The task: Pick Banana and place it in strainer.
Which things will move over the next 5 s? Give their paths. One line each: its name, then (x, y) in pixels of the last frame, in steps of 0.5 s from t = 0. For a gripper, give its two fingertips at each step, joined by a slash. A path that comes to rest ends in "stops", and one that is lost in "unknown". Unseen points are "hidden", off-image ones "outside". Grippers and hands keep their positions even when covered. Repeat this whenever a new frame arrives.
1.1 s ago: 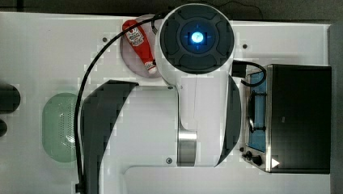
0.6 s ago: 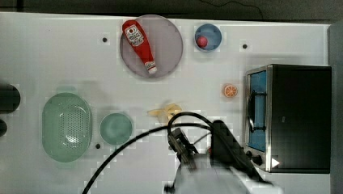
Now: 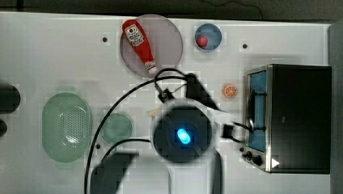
peeled yellow toy banana: (166, 114) (166, 114) hidden hidden hidden hidden hidden hidden (61, 156) (65, 143) (70, 126)
gripper: (191, 130)/(171, 102) (180, 132)/(166, 112) (172, 120)/(158, 102) (171, 124)/(161, 111) (158, 115)/(153, 109) (167, 123)/(161, 115) (167, 127)/(159, 117) (86, 125)/(75, 116) (39, 161)/(31, 152) (53, 156)/(45, 136) (59, 144)/(51, 118)

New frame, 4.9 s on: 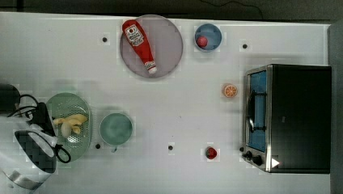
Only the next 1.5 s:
gripper: (54, 145)/(46, 120) (69, 137)/(57, 109) (159, 142)/(136, 105) (228, 148)/(209, 108)

